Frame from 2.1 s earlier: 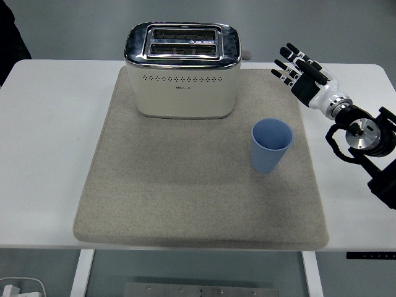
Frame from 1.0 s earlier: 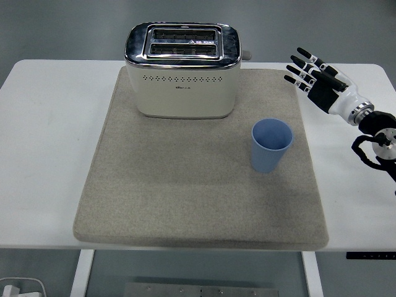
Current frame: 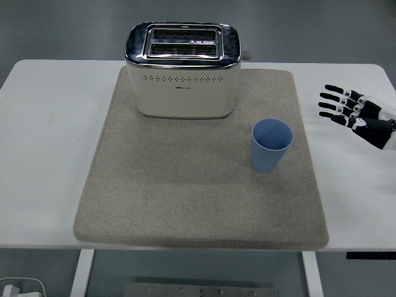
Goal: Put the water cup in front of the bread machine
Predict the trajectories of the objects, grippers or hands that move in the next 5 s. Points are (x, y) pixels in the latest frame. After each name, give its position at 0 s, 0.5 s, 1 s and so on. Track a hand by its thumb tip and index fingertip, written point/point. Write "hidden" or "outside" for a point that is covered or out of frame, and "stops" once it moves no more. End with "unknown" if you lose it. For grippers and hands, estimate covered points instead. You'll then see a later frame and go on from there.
black and white robot hand: (332, 118)/(326, 87) (326, 139)/(319, 103) (315, 148)/(312, 108) (297, 157)/(295, 117) (290, 159)/(288, 118) (284, 159)/(282, 119) (276, 159)/(274, 118) (268, 159)/(267, 118) (264, 159)/(261, 118) (264, 158)/(261, 120) (264, 157)/(260, 123)

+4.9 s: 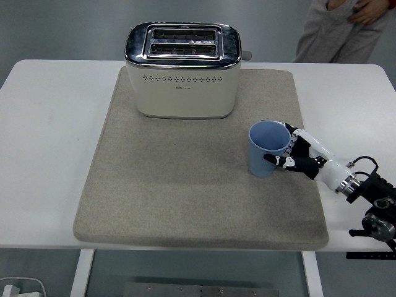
blue plastic cup: (268, 148) (264, 143) (247, 131) (217, 120) (184, 123) (165, 128) (165, 127) (171, 130) (174, 132) stops
black and white robot hand: (264, 157)/(260, 123) (261, 151)/(257, 118) (244, 140)/(241, 105) (214, 129)/(212, 93) (179, 133)/(177, 95) (160, 137)/(158, 100) (159, 136)/(158, 100) (165, 138)/(164, 104) (167, 140)/(168, 106) (167, 138)/(167, 104) (165, 140)/(169, 98)

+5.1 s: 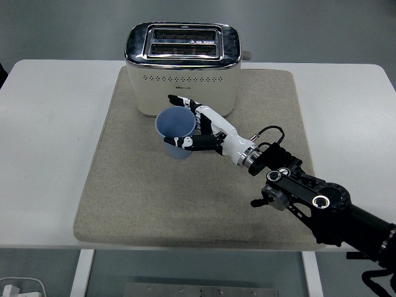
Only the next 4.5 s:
black and white robot hand: (165, 140)/(169, 97) (162, 139)/(166, 96) (163, 139)/(166, 95) (169, 134)/(172, 92) (178, 127)/(181, 87) (188, 124)/(192, 84) (205, 123)/(208, 84) (238, 121)/(240, 84) (261, 105)/(266, 75) (288, 91)/(281, 66)

